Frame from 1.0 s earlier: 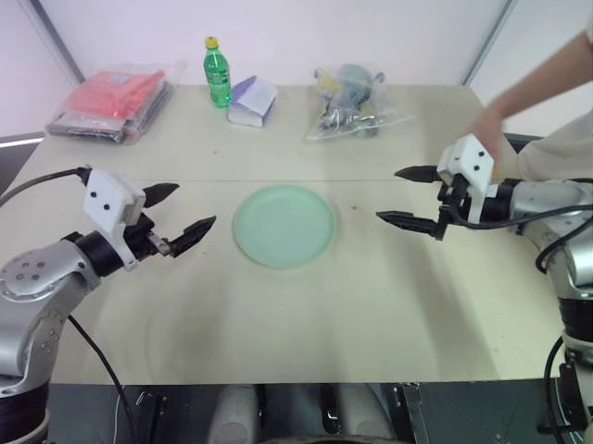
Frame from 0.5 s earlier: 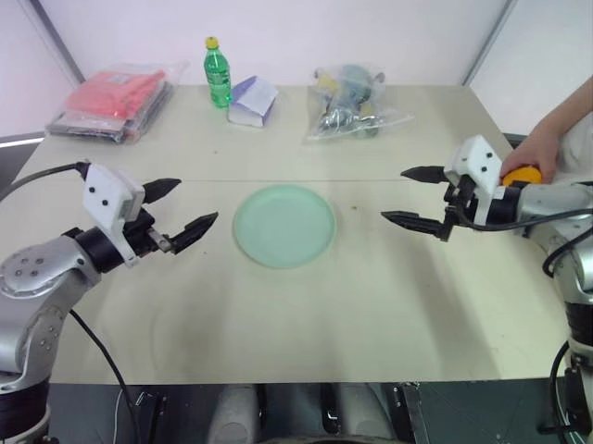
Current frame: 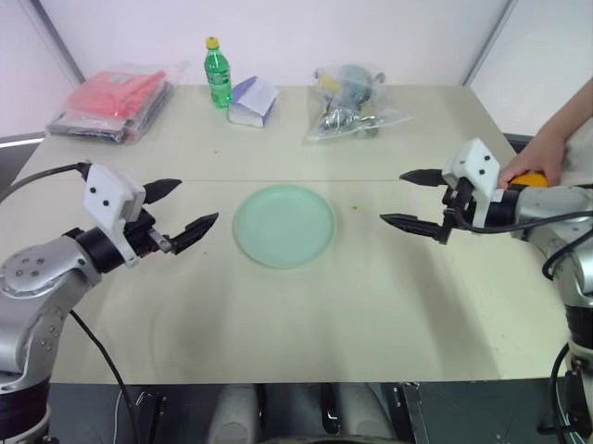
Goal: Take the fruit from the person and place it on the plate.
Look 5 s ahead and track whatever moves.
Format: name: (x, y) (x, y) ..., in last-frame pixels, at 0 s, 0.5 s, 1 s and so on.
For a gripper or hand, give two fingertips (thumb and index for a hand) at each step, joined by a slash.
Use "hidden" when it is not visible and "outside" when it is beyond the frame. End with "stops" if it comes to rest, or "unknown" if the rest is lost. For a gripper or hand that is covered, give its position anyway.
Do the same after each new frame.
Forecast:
orange toy fruit: (529, 187) (360, 133) (259, 134) (245, 155) (244, 147) (241, 147) (249, 156) (263, 174) (282, 189) (291, 210) (296, 212)
left gripper: (183, 180)/(220, 213) (182, 180)/(219, 213) (182, 169)/(221, 201) (186, 146)/(231, 179) (219, 133)/(236, 179) (227, 121)/(240, 171) (243, 132)/(257, 175) (258, 158)/(273, 188) (278, 178)/(295, 200) (290, 197)/(303, 222) (273, 187)/(292, 221)
right gripper: (398, 177)/(379, 216) (398, 175)/(378, 215) (397, 175)/(377, 215) (397, 175)/(376, 215) (394, 174)/(374, 214) (391, 174)/(371, 214) (389, 176)/(367, 217) (386, 179)/(363, 221) (373, 187)/(351, 229) (360, 198)/(335, 239) (359, 203)/(335, 242)
human hand: (553, 189)/(500, 184) (378, 141)/(340, 113) (275, 145)/(235, 105) (263, 163)/(210, 120) (261, 154)/(208, 112) (260, 154)/(205, 111) (322, 163)/(277, 124) (429, 180)/(398, 149) (497, 193)/(465, 166) (498, 194)/(462, 175) (495, 194)/(458, 176)

